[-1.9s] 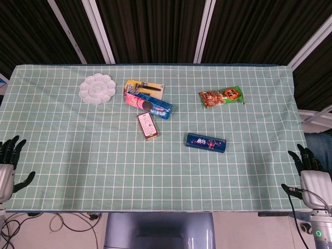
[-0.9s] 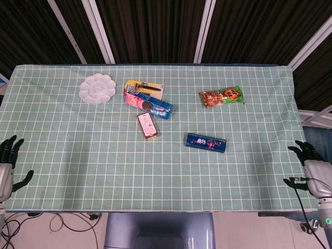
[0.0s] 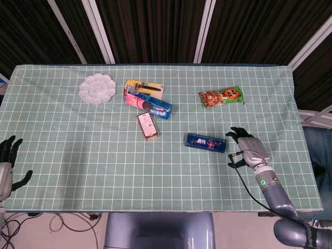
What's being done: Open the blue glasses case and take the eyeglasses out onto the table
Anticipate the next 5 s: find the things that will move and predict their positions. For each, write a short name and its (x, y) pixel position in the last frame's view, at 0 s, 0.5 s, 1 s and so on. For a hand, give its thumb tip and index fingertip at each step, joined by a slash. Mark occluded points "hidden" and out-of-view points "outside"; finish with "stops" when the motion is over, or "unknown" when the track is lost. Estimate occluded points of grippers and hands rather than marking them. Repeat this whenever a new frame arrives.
right robot hand: (229, 164)/(226, 135) (221, 158)/(221, 130) (218, 154)/(219, 128) (216, 152)/(218, 126) (216, 151)/(219, 126) (218, 150)/(222, 125) (218, 150)/(221, 124) (217, 151)/(218, 126) (212, 152)/(211, 129) (204, 149)/(204, 129) (198, 150)/(198, 131)

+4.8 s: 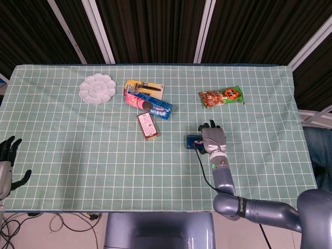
right robot hand: (200, 149)/(199, 130) (197, 150)/(196, 131) (196, 150)/(195, 132) (195, 150)/(194, 132) (194, 150)/(193, 133) (193, 150)/(192, 133) (194, 149)/(192, 133) (194, 149)/(192, 133) (194, 148)/(191, 132) (194, 145)/(191, 130) (194, 142)/(191, 128)

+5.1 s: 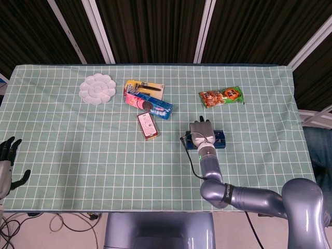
right robot hand: (193, 142)/(191, 128) (194, 140)/(191, 126) (196, 138)/(194, 124) (198, 138)/(196, 122) (201, 136)/(200, 115) (203, 132)/(203, 110) (206, 126)/(208, 105) (210, 132)/(211, 110) (216, 146)/(214, 121) (225, 152)/(224, 125) (225, 152)/(226, 125)

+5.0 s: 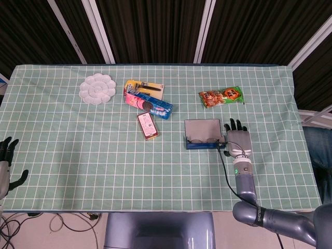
blue glasses case: (204, 134) (204, 134) (202, 134) (200, 132) (196, 130) (190, 128) (186, 128) (182, 127) stops
thin-framed eyeglasses: (204, 142) (204, 142) (204, 141) (202, 139) (200, 137) (195, 135) (191, 133) (189, 132) stops
right robot hand: (225, 152)/(226, 125) (225, 149)/(228, 122) (224, 147)/(228, 121) (221, 143)/(226, 117) (217, 138)/(224, 112) (211, 134)/(217, 108) (207, 131)/(213, 105) (204, 125)/(211, 100) (205, 123)/(211, 98) (210, 128)/(210, 106) (208, 143)/(203, 124)

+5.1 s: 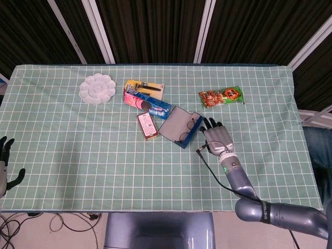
blue glasses case: (181, 127) (181, 127) (181, 127) (181, 127) (181, 128) (182, 131) (187, 135) (192, 138) (197, 140) (202, 140) (206, 140)
thin-framed eyeglasses: (188, 131) (188, 131) (188, 131) (188, 131) (188, 131) (191, 132) (195, 133) (200, 134) (204, 134) (206, 133) (208, 132)
right robot hand: (208, 146)/(201, 128) (192, 150)/(186, 133) (184, 152)/(178, 135) (185, 154)/(179, 138) (188, 155)/(183, 139) (195, 156)/(189, 141) (205, 158)/(200, 142) (216, 157)/(211, 141) (222, 155)/(218, 139) (225, 152)/(222, 136) (227, 149)/(224, 133)

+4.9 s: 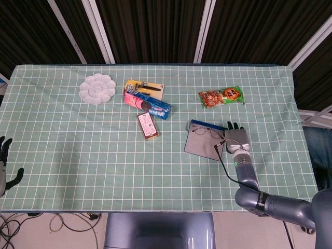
right robot hand: (227, 149)/(224, 133) (225, 149)/(222, 132) (220, 148)/(218, 125) (218, 138)/(218, 113) (212, 133)/(214, 112) (211, 132)/(214, 113) (210, 131)/(211, 116) (208, 130)/(209, 117) (204, 130)/(205, 118) stops

